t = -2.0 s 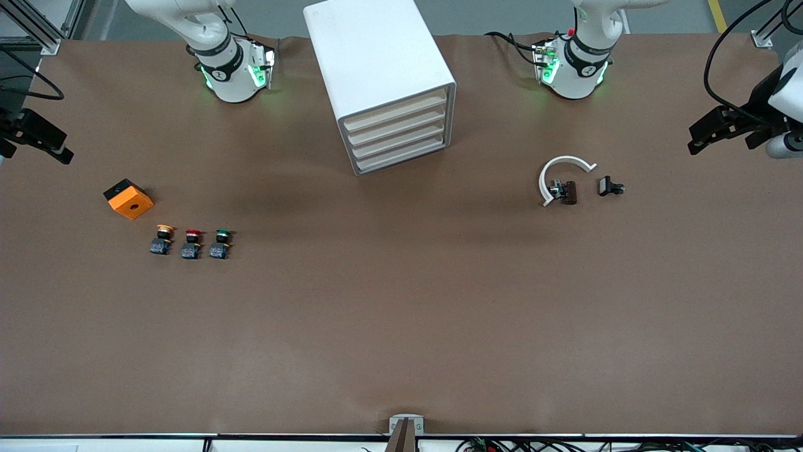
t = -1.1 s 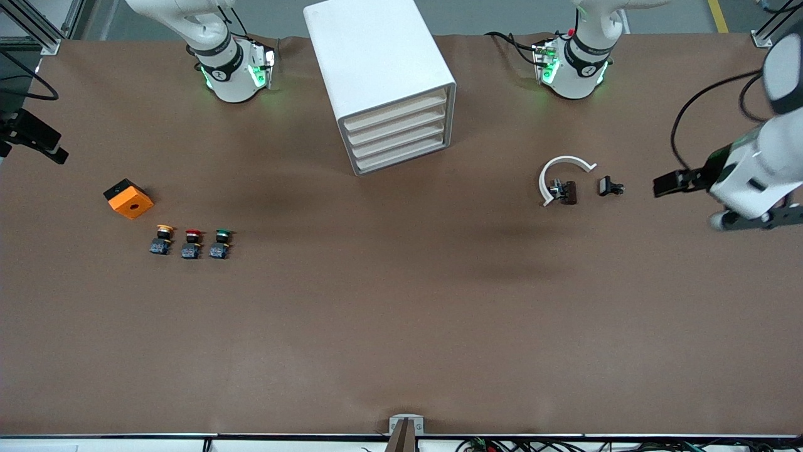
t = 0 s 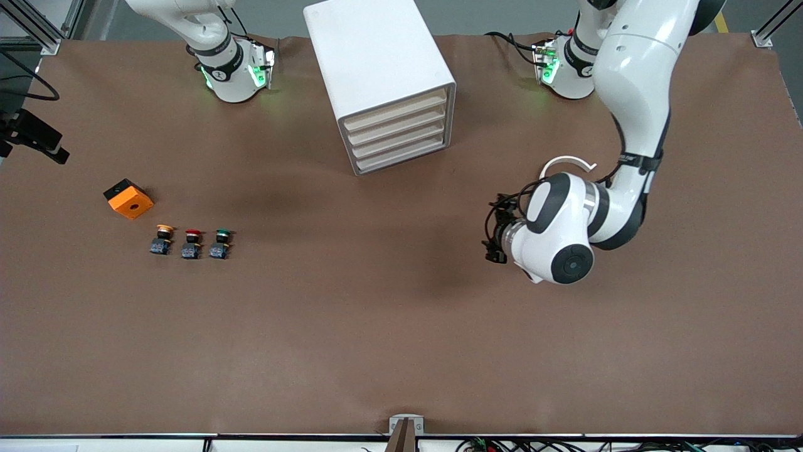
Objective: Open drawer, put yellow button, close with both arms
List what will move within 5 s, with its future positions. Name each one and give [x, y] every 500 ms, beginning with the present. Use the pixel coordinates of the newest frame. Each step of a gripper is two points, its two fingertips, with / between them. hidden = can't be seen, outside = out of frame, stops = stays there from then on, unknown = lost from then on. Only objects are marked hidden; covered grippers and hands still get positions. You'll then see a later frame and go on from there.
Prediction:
yellow push button: [162, 240] [162, 240] [162, 240] [162, 240] [162, 240] [162, 240] [162, 240] [162, 240] [162, 239] [156, 227] [150, 198]
white cabinet drawer: [384, 68] [384, 68] [384, 68] [384, 68] [384, 68] [384, 68] [384, 69] [388, 82] [399, 111] [405, 129] [405, 129]
robot's left gripper: [484, 238]/[490, 203] [441, 201]/[445, 167] [421, 169]/[421, 143] [409, 139]/[408, 121] [400, 121]/[397, 109] [397, 115]/[395, 108] [393, 110]/[391, 105] [396, 116]/[395, 113] [411, 147]/[411, 143] [432, 176]/[431, 171] [444, 205]/[442, 182]
robot's right gripper: [11, 158]/[64, 165] [23, 158]/[75, 164] [21, 155]/[70, 163] [64, 197]/[109, 205] [107, 223]/[144, 229] [129, 235]/[163, 239] [139, 241]/[171, 245] [149, 244]/[169, 246] [155, 245]/[169, 247] [151, 234]/[165, 236] [143, 204]/[160, 209]

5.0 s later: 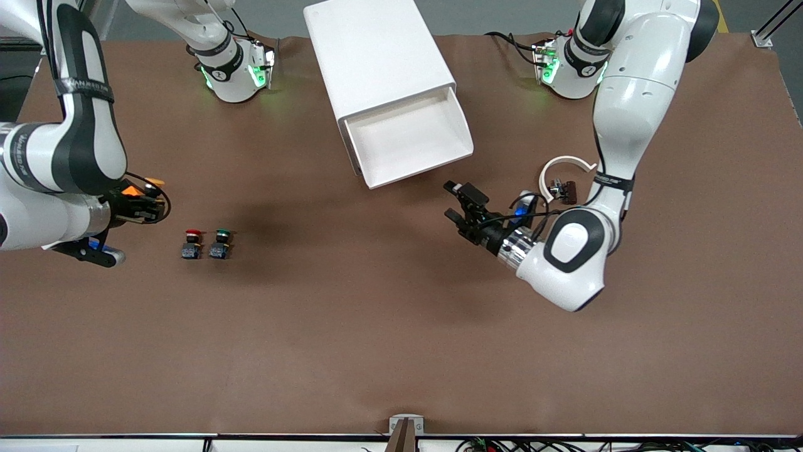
yellow push button: [149, 196] [251, 152] [350, 111] [396, 119] [402, 135] [407, 141] [408, 141] [408, 141] [408, 141] [408, 141] [400, 125]
white cabinet drawer: [405, 129] [405, 129] [405, 129] [405, 129] [405, 129] [405, 129] [405, 129] [405, 129] [405, 129] [405, 129] [398, 112]
robot's left gripper: [446, 208]/[445, 184] [504, 249]/[505, 216] [562, 273]/[567, 235] [577, 278]/[592, 242] [564, 267]/[596, 238] [549, 254]/[588, 234] [531, 227]/[571, 215] [503, 208]/[542, 201] [471, 196]/[508, 190] [444, 184]/[479, 175] [424, 162]/[459, 154]
robot's right gripper: [145, 202]/[161, 207] [222, 153]/[239, 164] [339, 109]/[350, 125] [387, 116]/[394, 132] [391, 133]/[398, 149] [398, 134]/[405, 149] [397, 132]/[406, 152] [395, 122]/[412, 156] [365, 99]/[389, 133] [279, 86]/[317, 112] [160, 111]/[206, 120]

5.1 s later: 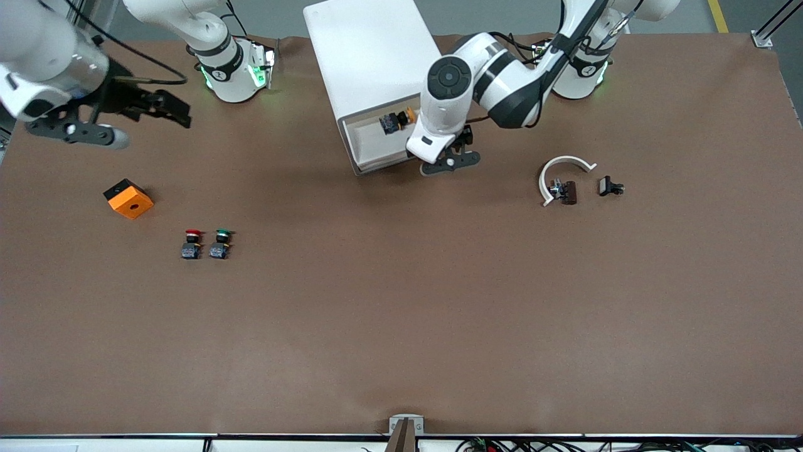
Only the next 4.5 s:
white cabinet drawer: [397, 108] [390, 86] [384, 68] stops
robot's left gripper: [419, 155]/[454, 147] [405, 132]/[439, 125] [401, 125]/[434, 116] [418, 153]/[451, 141] [505, 231]/[538, 214] [625, 264]/[660, 247] [679, 235]/[724, 221] [685, 160]/[741, 151] [668, 136]/[723, 129] [672, 139]/[728, 137]
robot's right gripper: [141, 120]/[187, 126] [69, 151]/[118, 151] [45, 153]/[96, 153] [44, 155]/[94, 155] [46, 151]/[95, 156] [37, 150]/[87, 151] [32, 145]/[83, 146] [18, 141]/[70, 142] stops

